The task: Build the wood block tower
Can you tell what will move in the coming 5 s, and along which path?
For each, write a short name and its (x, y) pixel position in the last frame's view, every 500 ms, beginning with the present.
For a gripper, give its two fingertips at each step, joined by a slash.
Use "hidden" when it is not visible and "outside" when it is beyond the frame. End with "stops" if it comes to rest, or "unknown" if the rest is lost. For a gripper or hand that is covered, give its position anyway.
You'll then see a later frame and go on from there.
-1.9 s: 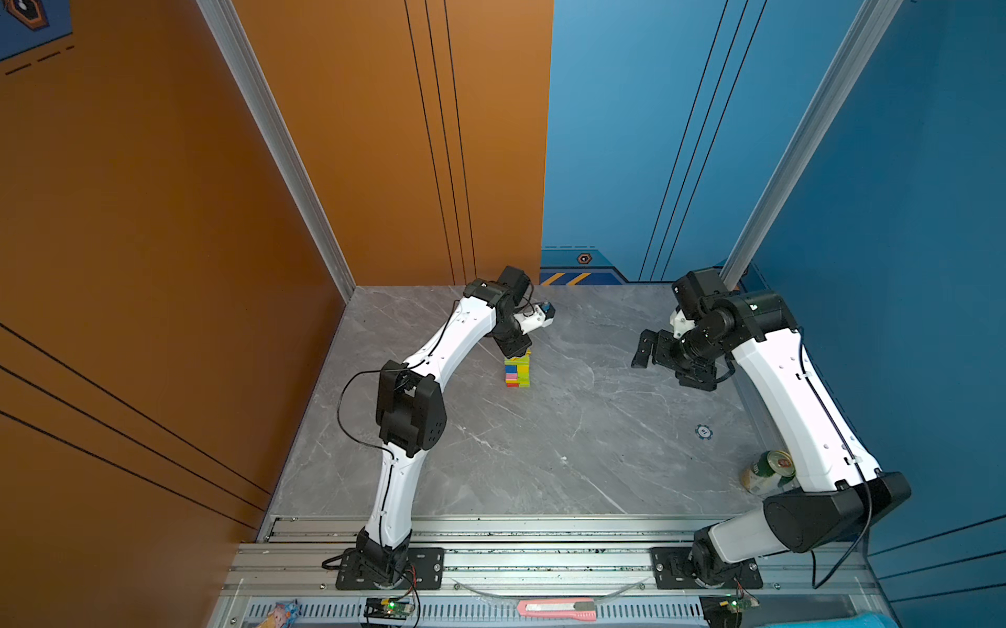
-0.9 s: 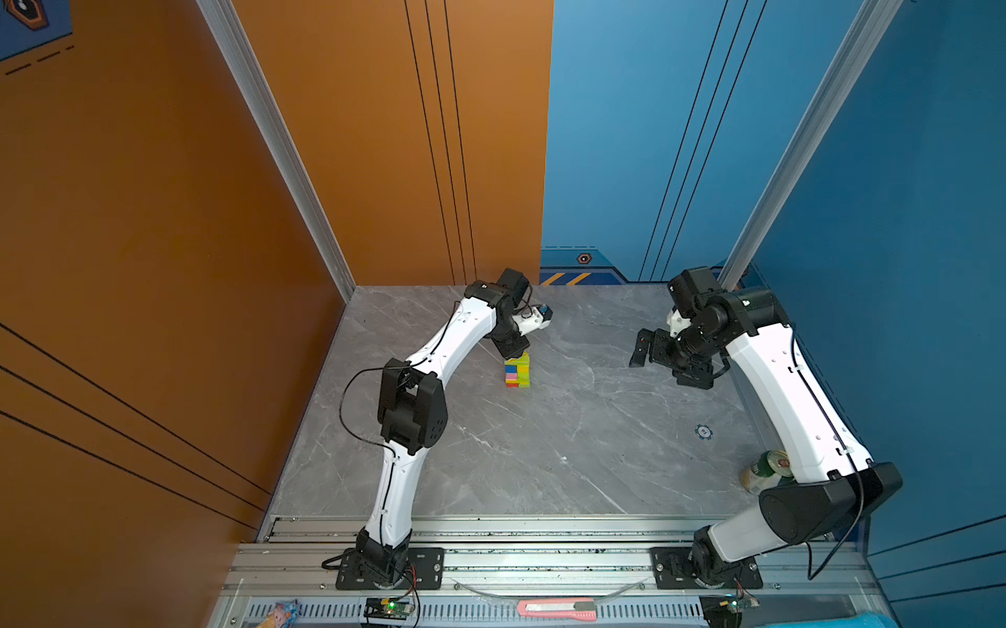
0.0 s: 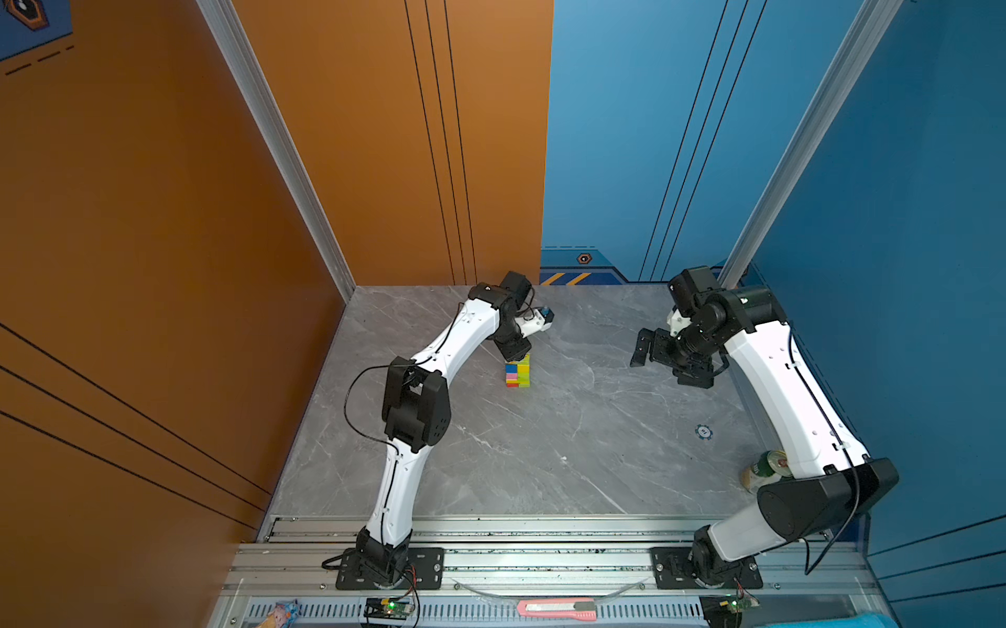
robot's left gripper: (515, 348)/(522, 359) (515, 343)/(525, 358) (494, 305)/(514, 327) (437, 355)/(467, 363) (436, 361)/(465, 361) (466, 316)/(489, 316) (465, 342)/(486, 343) (455, 381)/(477, 383) (453, 390)/(476, 392) stops
robot's right gripper: (632, 364)/(677, 381) (631, 365)/(676, 381) (624, 359)/(668, 370) (565, 345)/(593, 338) (521, 340)/(550, 333) (532, 336)/(564, 331) (537, 343)/(564, 335) (523, 356)/(545, 346) (513, 361)/(539, 346) (513, 360)/(538, 345) (509, 357)/(529, 344)

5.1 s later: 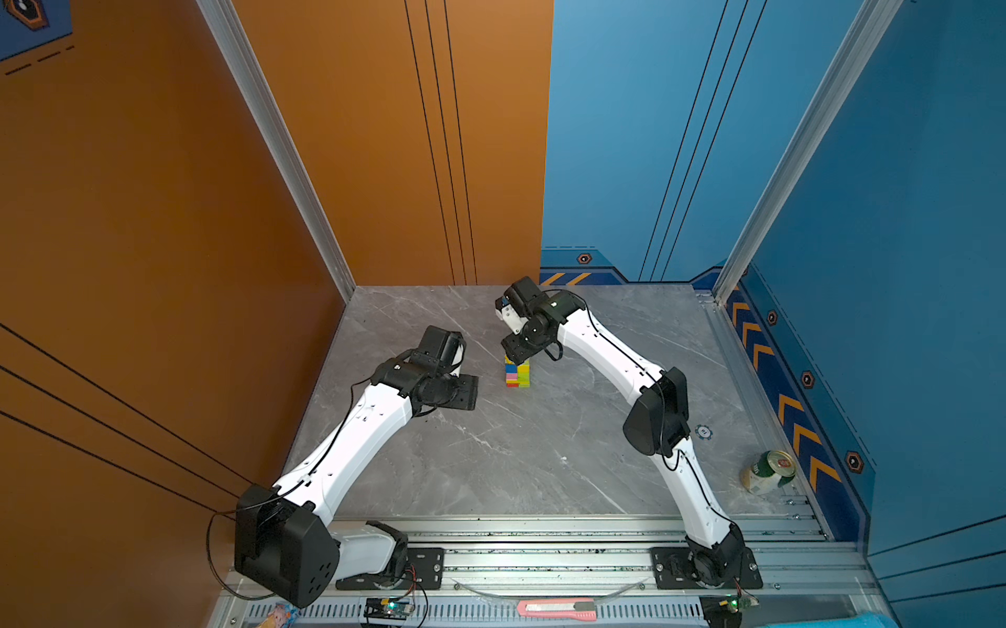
robot's left gripper: (448, 392)/(476, 395) (445, 391)/(473, 394) (444, 391)/(472, 394) (442, 390)/(470, 393) (440, 390)/(467, 392) (438, 389)/(466, 391) (438, 389)/(465, 391) (437, 389)/(463, 391) (448, 390)/(471, 393) (492, 392)/(507, 396) (504, 379)/(518, 382)
robot's right gripper: (509, 357)/(529, 344) (506, 354)/(523, 344) (502, 350)/(518, 341) (502, 348)/(515, 343) (504, 346)/(517, 341) (501, 347)/(515, 343) (504, 349)/(518, 345) (504, 348)/(526, 342) (523, 315)/(556, 311) (556, 325)/(595, 319) (580, 330)/(620, 327)

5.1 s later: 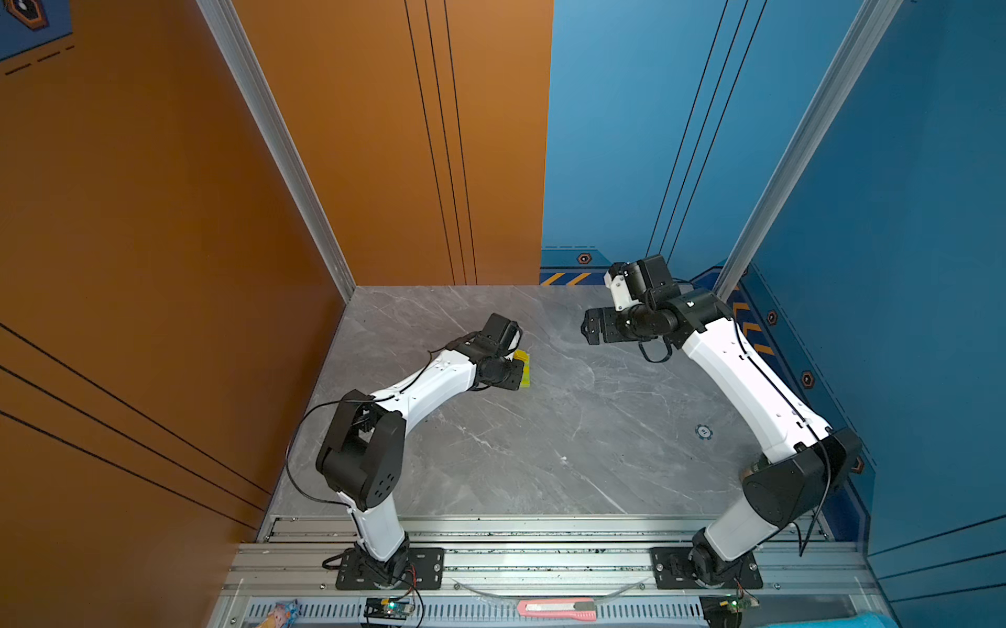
robot's left gripper: (506, 376)/(519, 379) (503, 364)/(516, 366) (499, 362)/(511, 364) (492, 362)/(504, 364) (490, 364)/(507, 367) (489, 365)/(510, 370) (490, 368)/(511, 372) (490, 367)/(510, 371) (487, 364)/(508, 367) (487, 361)/(508, 364) (463, 356)/(499, 363)

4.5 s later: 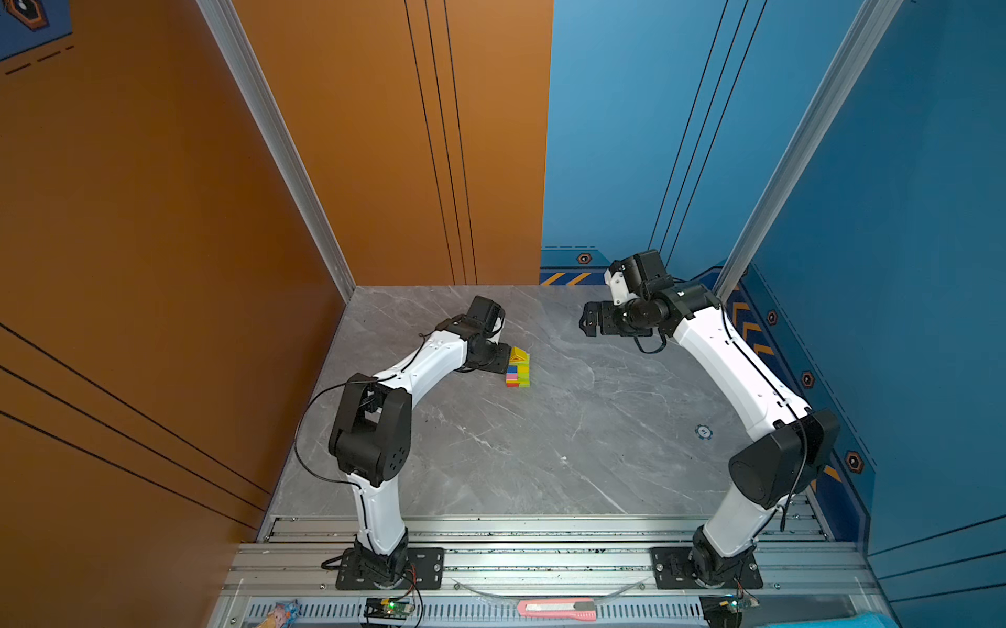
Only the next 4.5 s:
robot's left gripper: (487, 361)/(508, 364) (463, 356)/(499, 363) (373, 386)/(417, 380) (333, 416)/(377, 399) (337, 410)/(376, 393) (357, 392)/(395, 380) (369, 385)/(407, 377) (382, 379)/(420, 375) (399, 381)/(435, 380) (398, 381)/(434, 379)
robot's right gripper: (581, 324)/(619, 325) (585, 324)/(624, 325) (638, 344)/(681, 350) (678, 389)/(723, 400) (684, 393)/(728, 406) (689, 389)/(731, 406) (676, 379)/(715, 392) (656, 376)/(695, 382) stops

